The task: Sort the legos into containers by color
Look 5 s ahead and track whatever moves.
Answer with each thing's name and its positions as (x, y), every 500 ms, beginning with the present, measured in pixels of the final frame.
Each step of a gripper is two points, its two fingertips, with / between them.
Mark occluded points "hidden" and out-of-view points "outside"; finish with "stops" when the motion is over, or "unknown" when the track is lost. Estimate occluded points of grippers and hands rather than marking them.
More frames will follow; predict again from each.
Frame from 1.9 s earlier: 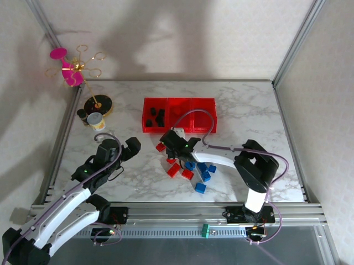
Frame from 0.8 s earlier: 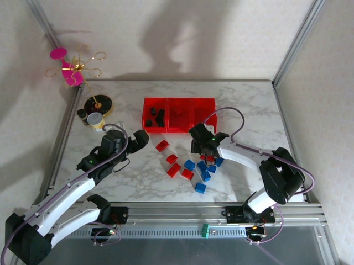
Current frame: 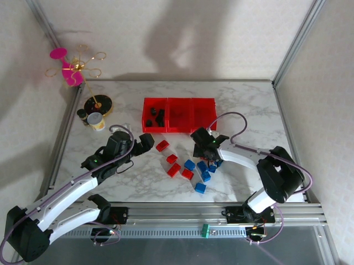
red lego brick: (207, 157) (206, 160) (206, 161) (207, 161) (207, 161) hidden hidden hidden hidden (179, 113) (179, 113)
robot's left gripper: (134, 144)/(150, 137) (133, 144)/(150, 137) (132, 144)/(149, 138) (132, 144)/(149, 138) (132, 145)/(149, 138) (133, 144)/(150, 137) (131, 135)/(148, 127) (131, 135)/(148, 127) (127, 136)/(144, 128) (123, 149)/(138, 140) (120, 149)/(136, 140)
robot's right gripper: (200, 152)/(216, 155) (194, 152)/(210, 154) (195, 154)/(212, 154) (198, 155)/(210, 154) (201, 155)/(208, 154) (196, 142)/(202, 141) (178, 110)/(184, 110) (172, 106)/(181, 105) (169, 119)/(181, 117) (161, 145)/(176, 142) (157, 146)/(171, 145)

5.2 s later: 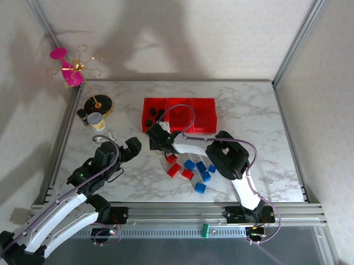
robot's left gripper: (120, 149)/(136, 140) (120, 150)/(136, 140) (120, 150)/(136, 140) (122, 150)/(138, 141) (129, 143)/(146, 135) (132, 140)/(148, 132) (130, 138)/(147, 130) (126, 151)/(142, 144) (125, 155)/(141, 147) stops
robot's right gripper: (155, 143)/(168, 142) (153, 143)/(167, 141) (155, 143)/(166, 141) (158, 137)/(170, 135) (173, 113)/(186, 112) (174, 105)/(188, 104) (170, 113)/(186, 111) (165, 152)/(179, 147) (167, 164)/(179, 157) (168, 163)/(178, 158) (169, 161)/(177, 157)

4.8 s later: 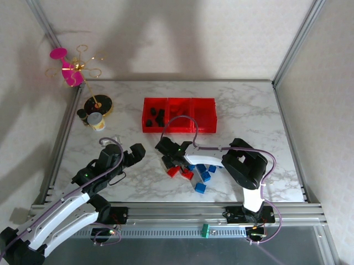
robot's left gripper: (125, 155)/(141, 147) (127, 153)/(143, 145) (133, 143)/(149, 135) (135, 141)/(151, 132) (133, 140)/(148, 132) (128, 151)/(143, 143) (126, 154)/(141, 146) stops
robot's right gripper: (169, 161)/(176, 157) (171, 147)/(179, 144) (173, 111)/(182, 110) (175, 106)/(187, 105) (170, 115)/(185, 112) (170, 152)/(184, 150) (165, 171)/(179, 169) (162, 169)/(176, 168) (163, 168)/(177, 166) (164, 167)/(175, 165) (167, 161)/(172, 160)

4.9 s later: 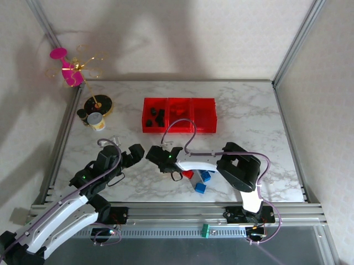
robot's left gripper: (125, 156)/(140, 147) (128, 149)/(144, 141) (133, 143)/(149, 134) (134, 142)/(150, 134) (133, 147)/(148, 140) (134, 159)/(148, 151) (135, 160)/(149, 153) (134, 161)/(148, 153) (134, 161)/(149, 153) (135, 154)/(150, 147) (138, 146)/(154, 139)
robot's right gripper: (166, 164)/(172, 163) (172, 129)/(178, 129) (174, 110)/(180, 110) (172, 108)/(183, 107) (173, 132)/(187, 129) (181, 168)/(196, 165) (180, 174)/(195, 170) (178, 181)/(189, 176) (180, 178)/(186, 175) (177, 163)/(182, 161) (175, 126)/(181, 126)

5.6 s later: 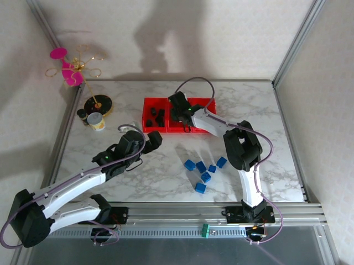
robot's left gripper: (141, 142)/(158, 135) (142, 141)/(158, 134) (144, 150)/(160, 144) (148, 155)/(164, 150) (147, 156)/(163, 150) (146, 156)/(162, 150) (145, 156)/(161, 150) (146, 155)/(162, 149) (155, 146)/(172, 141) (160, 143)/(178, 138) (159, 141)/(176, 137)
robot's right gripper: (175, 114)/(184, 113) (176, 116)/(187, 114) (183, 142)/(196, 139) (187, 160)/(200, 157) (183, 163)/(195, 159) (178, 166)/(189, 162) (178, 164)/(187, 161) (183, 148)/(191, 147) (200, 113)/(207, 114) (199, 106)/(209, 107) (193, 111)/(205, 111)

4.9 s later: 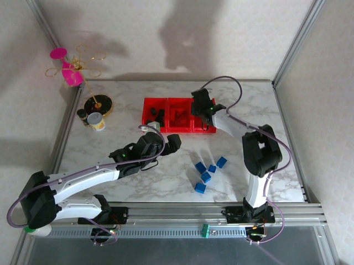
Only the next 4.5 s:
blue lego brick: (201, 167) (201, 167) (201, 167) (201, 167) (200, 167) hidden hidden hidden (201, 123) (201, 123)
robot's left gripper: (160, 142)/(177, 137) (152, 151)/(169, 147) (152, 157)/(169, 153) (151, 158)/(167, 153) (151, 158)/(167, 153) (152, 154)/(168, 149) (153, 145)/(170, 140) (154, 142)/(171, 136) (154, 141)/(171, 136) (155, 150)/(172, 146)
robot's right gripper: (196, 108)/(207, 109) (190, 134)/(204, 134) (193, 160)/(206, 158) (193, 166)/(202, 164) (195, 167)/(202, 166) (191, 149)/(197, 148) (201, 116)/(207, 117) (199, 107)/(206, 108) (199, 109)/(210, 110) (205, 134)/(218, 137)

